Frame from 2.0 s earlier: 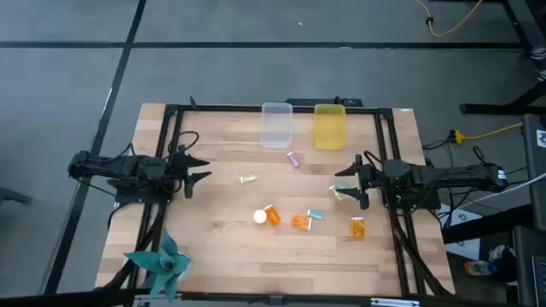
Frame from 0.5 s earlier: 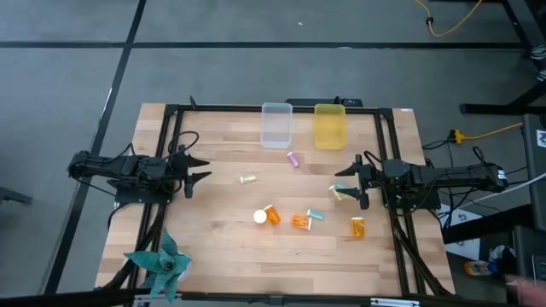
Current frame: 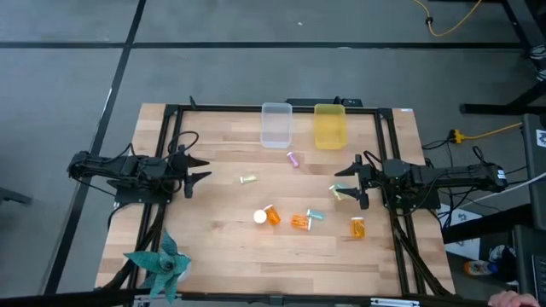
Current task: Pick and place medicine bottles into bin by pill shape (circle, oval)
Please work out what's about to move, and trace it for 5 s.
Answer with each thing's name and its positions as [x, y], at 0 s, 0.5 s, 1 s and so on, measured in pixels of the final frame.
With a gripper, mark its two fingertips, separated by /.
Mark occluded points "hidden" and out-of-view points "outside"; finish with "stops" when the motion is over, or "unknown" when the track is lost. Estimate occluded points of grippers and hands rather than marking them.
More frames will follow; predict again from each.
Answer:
robot's left gripper: [210, 164]/[212, 172] [210, 164]/[212, 172] [210, 164]/[212, 172] [210, 160]/[212, 168] [210, 158]/[212, 166] [218, 152]/[221, 160] [235, 150]/[239, 158] [247, 161]/[250, 168] [246, 174]/[249, 182] stops

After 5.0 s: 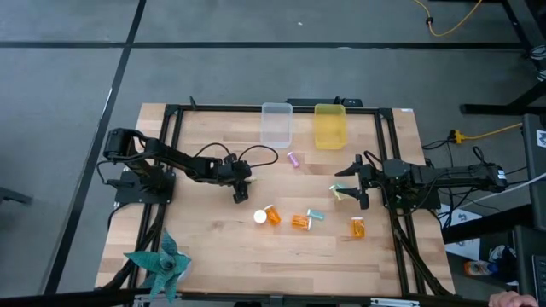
small vial of yellow pills: [248, 179] [256, 173] [264, 133] [273, 127] [278, 135] stops
robot's left gripper: [248, 176]/[250, 183] [257, 171]/[259, 175] [265, 130]/[268, 134] [271, 123]/[275, 127] [271, 123]/[276, 129] [277, 138]/[281, 145] [263, 144]/[265, 152] [242, 159]/[244, 167] stops
robot's right gripper: [336, 190]/[335, 176] [336, 190]/[335, 176] [336, 190]/[335, 176] [336, 190]/[335, 176] [336, 190]/[335, 176] [336, 190]/[335, 176] [336, 190]/[335, 176] [335, 185]/[335, 170] [336, 172]/[337, 161] [329, 160]/[333, 150] [304, 159]/[312, 148]

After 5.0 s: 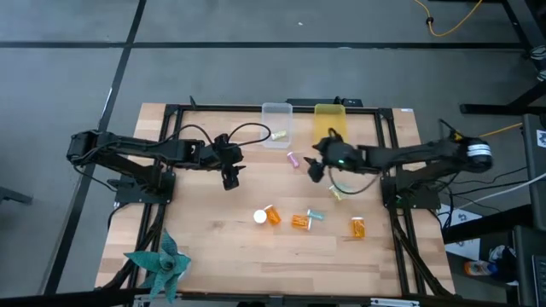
small vial of pink pills: [293, 159] [293, 159] hidden hidden [276, 163] [273, 134] [274, 124] [277, 121] hidden hidden [286, 134]
robot's right gripper: [304, 159]/[312, 148] [289, 163]/[298, 153] [289, 166]/[298, 157] [291, 165]/[296, 160] [280, 172]/[282, 168] [273, 132]/[276, 128] [275, 124]/[281, 121] [275, 124]/[281, 120] [274, 124]/[283, 118] [281, 128]/[289, 120] [329, 161]/[337, 153]

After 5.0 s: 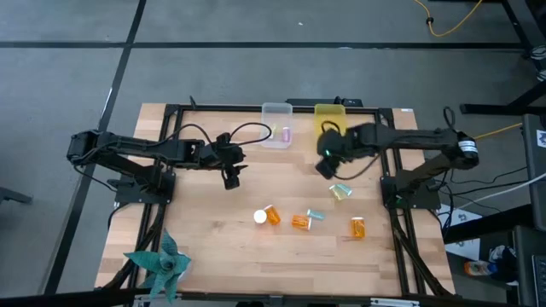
small vial of teal pills: [343, 188] hidden hidden hidden hidden hidden hidden hidden [296, 124] [273, 122] [275, 124]
robot's right gripper: [329, 161]/[337, 153] [352, 186]/[360, 178] [345, 193]/[353, 186] [340, 188]/[348, 182] [342, 189]/[349, 185] [342, 187]/[350, 184] [338, 176]/[342, 174] [312, 132]/[316, 129] [289, 125]/[292, 122] [267, 125]/[271, 122] [267, 124]/[271, 120]

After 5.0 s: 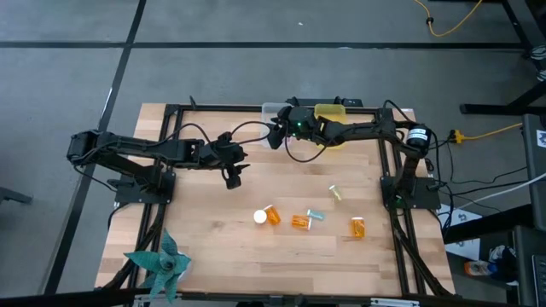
small vial of teal pills: [275, 124] [279, 143] stops
small vial of yellow pills: [336, 193] [336, 193] [336, 193] [336, 193] [336, 193] [336, 193] hidden [335, 191] [335, 190] [324, 183] [312, 145]
robot's right gripper: [267, 124]/[271, 120] [266, 120]/[270, 115] [279, 129]/[286, 121] [322, 151]/[327, 143] [341, 164]/[346, 155] [346, 186]/[353, 180] [338, 198]/[344, 193] [337, 196]/[343, 190] [337, 193]/[342, 188] [323, 188]/[326, 185] [304, 143]/[307, 140]

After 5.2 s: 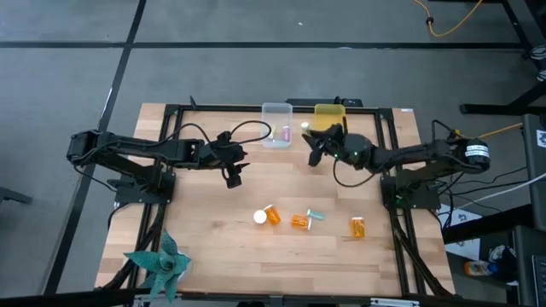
small vial of yellow pills: [307, 130] [279, 118] [273, 124] [267, 131] stops
robot's right gripper: [302, 135]/[305, 132] [278, 124]/[282, 120] [271, 119]/[277, 112] [298, 144]/[303, 136] [325, 177]/[331, 168] [329, 205]/[335, 197] [321, 214]/[325, 206] [320, 213]/[325, 205] [324, 224]/[328, 217] [320, 228]/[324, 222] [312, 210]/[317, 205]

